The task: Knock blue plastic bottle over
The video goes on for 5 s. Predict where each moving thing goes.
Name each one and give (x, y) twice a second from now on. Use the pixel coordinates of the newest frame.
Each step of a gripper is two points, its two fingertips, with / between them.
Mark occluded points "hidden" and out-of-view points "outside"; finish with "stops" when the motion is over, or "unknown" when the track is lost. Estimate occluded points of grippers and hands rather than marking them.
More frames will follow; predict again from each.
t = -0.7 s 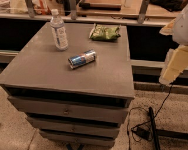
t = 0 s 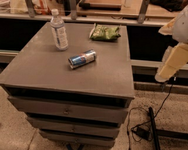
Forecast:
robot gripper: (159, 79)/(159, 71) (134, 61)/(135, 54) (109, 44)/(111, 37) (92, 35)/(95, 29) (84, 44)/(88, 38) (74, 41)/(78, 35) (62, 39)/(67, 33) (49, 37)/(56, 31) (44, 36)/(51, 30) (43, 36)/(50, 30) (46, 34)/(50, 29)

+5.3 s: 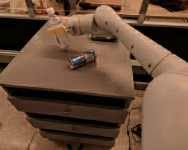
clear plastic bottle with blue label: (58, 30) (59, 22) (62, 18) (61, 26) (60, 34) (60, 41) (61, 44) (62, 46) (59, 51) stops
robot gripper: (48, 32)/(51, 28) (51, 25)/(53, 22) (56, 26)/(57, 22) (57, 35)/(56, 29) (58, 44)/(54, 36) (59, 51)/(53, 41) (60, 53)/(54, 44) (61, 56)/(55, 47) (66, 63)/(56, 47) (68, 61)/(59, 45) (67, 53)/(66, 44)

